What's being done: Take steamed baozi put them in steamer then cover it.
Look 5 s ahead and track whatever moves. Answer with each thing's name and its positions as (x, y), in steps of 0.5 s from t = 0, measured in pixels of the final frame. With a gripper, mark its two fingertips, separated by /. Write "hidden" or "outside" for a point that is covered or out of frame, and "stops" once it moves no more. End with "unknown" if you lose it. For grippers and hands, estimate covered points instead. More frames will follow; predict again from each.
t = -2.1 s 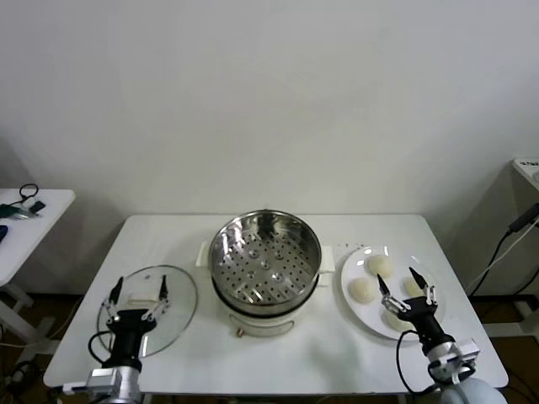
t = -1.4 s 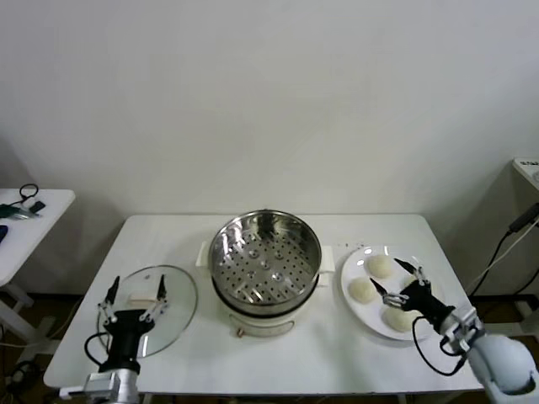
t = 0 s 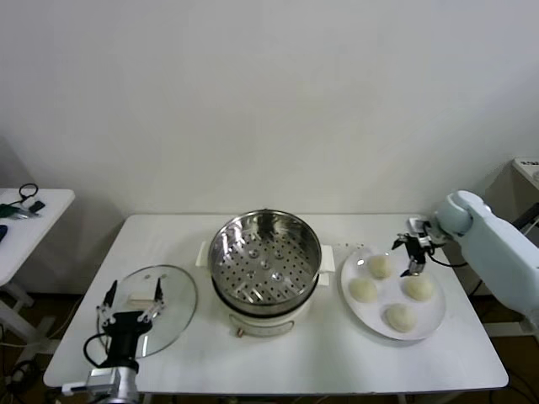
white baozi: (380, 266) (380, 266) (378, 265) (381, 257) (365, 226) (335, 216) (303, 227) (272, 238) (266, 243) stops
robot's left gripper: (117, 278)/(160, 276) (118, 280)/(160, 278) (118, 281)/(160, 279) (116, 283)/(158, 280) (117, 285)/(159, 283) (121, 289)/(163, 288) (120, 295)/(161, 294) (119, 296)/(160, 295) (119, 298)/(160, 297) stops
robot's right gripper: (390, 254)/(399, 280) (380, 255)/(389, 280) (380, 259)/(388, 280) (380, 252)/(390, 271) (356, 210)/(372, 229) (297, 198)/(321, 210) (261, 219)/(288, 222) (257, 241)/(282, 241) (255, 245)/(286, 245) (267, 224)/(298, 230) (313, 219)/(333, 245)

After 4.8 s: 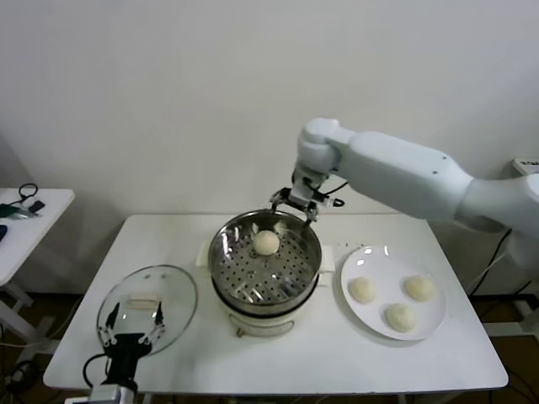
white baozi: (363, 290) (363, 290) (363, 290) (363, 290) (362, 290) (361, 284) (346, 229) (292, 200) (270, 226) (249, 252) (242, 266)
robot's left gripper: (121, 301)/(162, 300) (120, 302)/(161, 302) (116, 306)/(158, 305) (115, 309)/(156, 308) (116, 310)/(157, 308) (116, 310)/(158, 308) (121, 309)/(163, 308) (125, 308)/(167, 308) (119, 308)/(162, 307) (119, 311)/(162, 310) (118, 315)/(161, 314)
robot's right gripper: (288, 215)/(315, 234) (345, 237)/(357, 266) (368, 267)/(377, 295) (366, 278)/(374, 306) (364, 284)/(371, 306) (365, 269)/(371, 291) (341, 214)/(346, 236) (286, 198)/(291, 221) (255, 227)/(260, 251) (246, 251)/(252, 274) (248, 255)/(255, 283)

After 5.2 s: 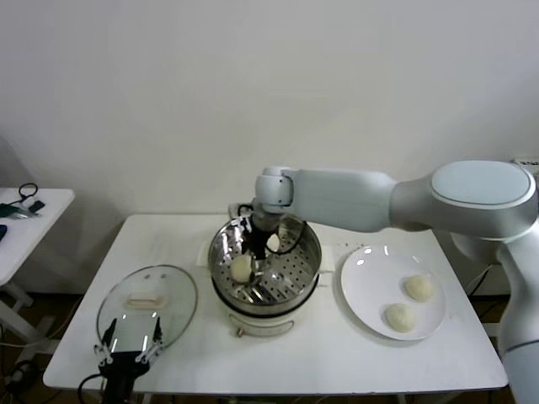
white baozi: (401, 316) (401, 316) (401, 316) (401, 316) (401, 316) (400, 315) (399, 314) (386, 284) (364, 235) (310, 231) (291, 247)
robot's left gripper: (118, 316)/(160, 314) (116, 317)/(159, 315) (116, 315)/(159, 314) (114, 318)/(157, 316) (115, 319)/(158, 317) (115, 322)/(158, 320) (116, 323)/(159, 320) (115, 326)/(158, 323) (115, 327)/(158, 325) (114, 329)/(157, 327) (110, 329)/(153, 326)
robot's right gripper: (248, 253)/(256, 281) (271, 233)/(281, 261) (330, 233)/(343, 264) (383, 271)/(396, 302) (402, 298)/(415, 329) (399, 304)/(412, 334) (399, 306)/(410, 331) (392, 282)/(408, 306) (352, 223)/(378, 238) (291, 229)/(320, 231) (264, 271)/(293, 266)

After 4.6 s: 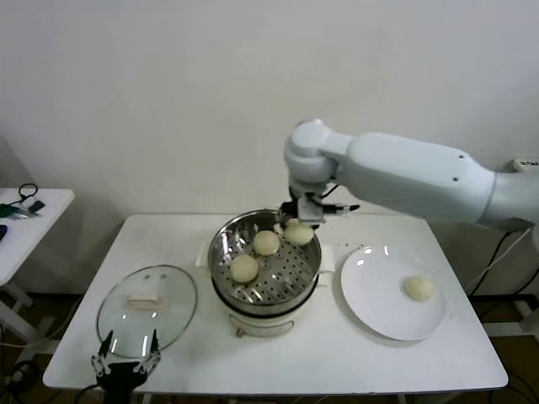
white baozi: (298, 231) (290, 251) (281, 271) (275, 287) stops
white baozi: (419, 287) (419, 287) (419, 287) (419, 287) (419, 287) (419, 287) (419, 287) (418, 287) (418, 286) (416, 284) (402, 264)
robot's right gripper: (281, 238)/(311, 237) (263, 277)/(291, 271) (264, 291)/(293, 284) (262, 278)/(296, 273) (292, 227)/(323, 242) (363, 228)/(379, 255) (405, 255)/(416, 283) (417, 271)/(428, 298) (420, 277)/(431, 304) (418, 278)/(427, 300) (403, 254)/(411, 275)

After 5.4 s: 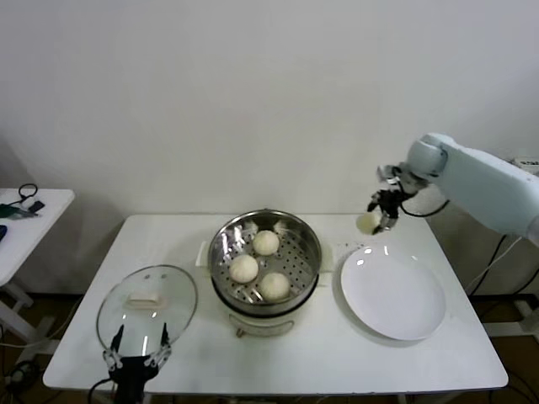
white baozi: (368, 223) (317, 209) (294, 236) (291, 250) (292, 254) (294, 258) stops
robot's left gripper: (125, 323)/(167, 320) (133, 321)/(174, 319) (131, 321)/(173, 320) (129, 320)/(170, 318) (129, 318)/(170, 316) (130, 316)/(172, 314) (122, 313)/(164, 311) (117, 304)/(160, 304) (112, 291)/(155, 296) (113, 288)/(153, 299) (129, 289)/(148, 311)
robot's right gripper: (367, 213)/(372, 234) (318, 202)/(322, 225) (295, 231)/(300, 254) (298, 248)/(304, 271) (297, 245)/(304, 271) (296, 236)/(303, 265) (298, 220)/(299, 251) (313, 209)/(300, 238) (345, 212)/(321, 231) (368, 240)/(341, 252) (382, 269)/(354, 279)

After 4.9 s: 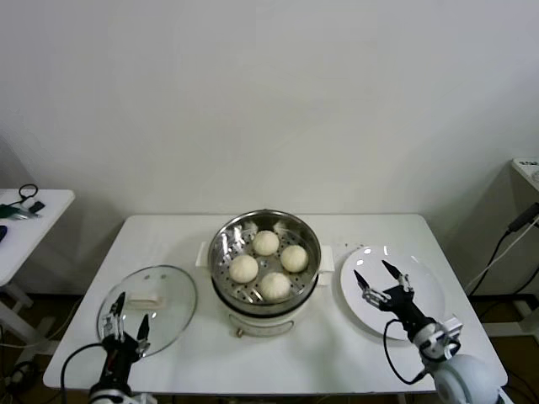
glass lid with white handle: (147, 311) (147, 311) (147, 311) (147, 311) (144, 310) (135, 304) (118, 292) (125, 277) (167, 260) (216, 250) (246, 247)
robot's left gripper: (126, 290)/(150, 311) (140, 284)/(147, 306) (145, 279)/(149, 301) (142, 268)/(147, 289) (146, 273)/(148, 282) (144, 275)/(144, 277) (120, 264)/(121, 266) (110, 236)/(111, 238) (160, 214)/(161, 217) (218, 209)/(218, 212) (255, 211)/(256, 213)
robot's right gripper: (381, 265)/(352, 275) (385, 276)/(356, 285) (384, 277)/(355, 287) (384, 277)/(355, 287) (381, 277)/(352, 288) (381, 276)/(353, 287) (383, 272)/(355, 283) (385, 267)/(357, 279) (385, 263)/(357, 275) (391, 266)/(362, 277) (399, 269)/(370, 279)

